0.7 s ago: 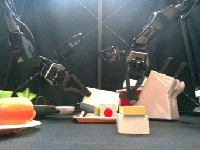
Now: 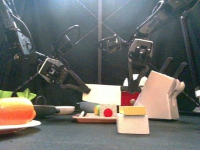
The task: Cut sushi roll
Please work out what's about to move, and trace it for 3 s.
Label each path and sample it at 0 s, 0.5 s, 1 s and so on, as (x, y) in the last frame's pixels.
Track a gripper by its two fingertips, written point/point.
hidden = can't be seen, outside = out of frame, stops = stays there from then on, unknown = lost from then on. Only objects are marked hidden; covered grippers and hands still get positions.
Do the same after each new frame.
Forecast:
toy cleaver with white blade and black handle: (106, 94) (106, 93) (106, 92) (105, 93) (106, 98) (107, 104) (107, 106)
robot's left gripper: (91, 85)/(90, 84) (91, 84)/(90, 83) (89, 80)/(88, 79) (88, 86)/(86, 85) (89, 90)/(87, 90) (91, 96)/(89, 96) (90, 98)/(89, 98)
robot's right gripper: (128, 85)/(127, 86) (128, 83)/(127, 84) (127, 79)/(127, 80) (127, 80)/(126, 82) (129, 86)/(129, 87) (131, 93)/(131, 94) (131, 96)/(131, 97)

